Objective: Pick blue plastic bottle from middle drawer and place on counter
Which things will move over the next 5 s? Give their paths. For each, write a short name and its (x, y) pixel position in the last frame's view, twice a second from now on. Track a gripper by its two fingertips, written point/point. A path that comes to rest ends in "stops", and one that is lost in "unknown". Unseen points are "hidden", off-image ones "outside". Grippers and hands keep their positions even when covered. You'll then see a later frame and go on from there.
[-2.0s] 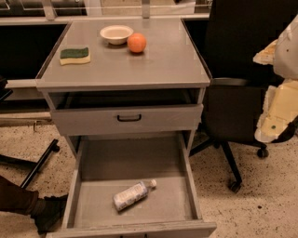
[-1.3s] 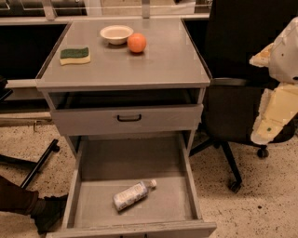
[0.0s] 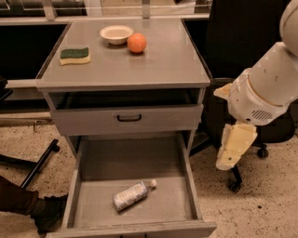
robot gripper with yellow fingers: (214, 93)/(221, 168) (174, 122)/(183, 192) (136, 152)/(145, 217) (131, 149)/(139, 211) (126, 147)/(133, 205) (122, 148)/(128, 202) (120, 157)/(125, 207) (121, 158)/(126, 207) (123, 162)/(127, 208) (125, 166)/(129, 209) (129, 171)/(132, 211)

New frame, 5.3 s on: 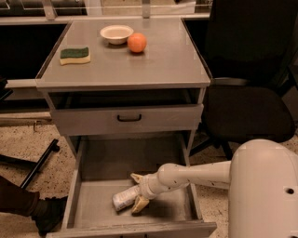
plastic bottle with blue-white label: (132, 195) (131, 195) (126, 179) (120, 156) (125, 142) (136, 134) (141, 125) (140, 113) (136, 92) (132, 73) (130, 66)
robot gripper with yellow fingers: (131, 175)/(134, 212) (130, 178)/(132, 207) (125, 166)/(127, 190) (120, 143)/(122, 166) (127, 129)/(127, 153) (141, 122)/(139, 147) (146, 113)/(144, 138) (145, 101)/(143, 127) (142, 79)/(140, 106) (138, 58)/(136, 87) (136, 52)/(135, 80)

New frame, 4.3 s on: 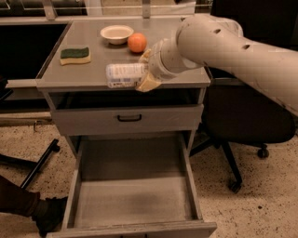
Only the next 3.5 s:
plastic bottle with blue-white label: (133, 75) (131, 68) (129, 62) (127, 58) (125, 61) (126, 59) (127, 58) (127, 56)
robot gripper with yellow fingers: (139, 60)/(137, 89) (137, 54)/(135, 82) (135, 48)/(133, 76) (133, 45)/(132, 71) (131, 48)/(131, 71) (132, 47)/(132, 70) (132, 46)/(132, 70) (133, 35)/(133, 73)

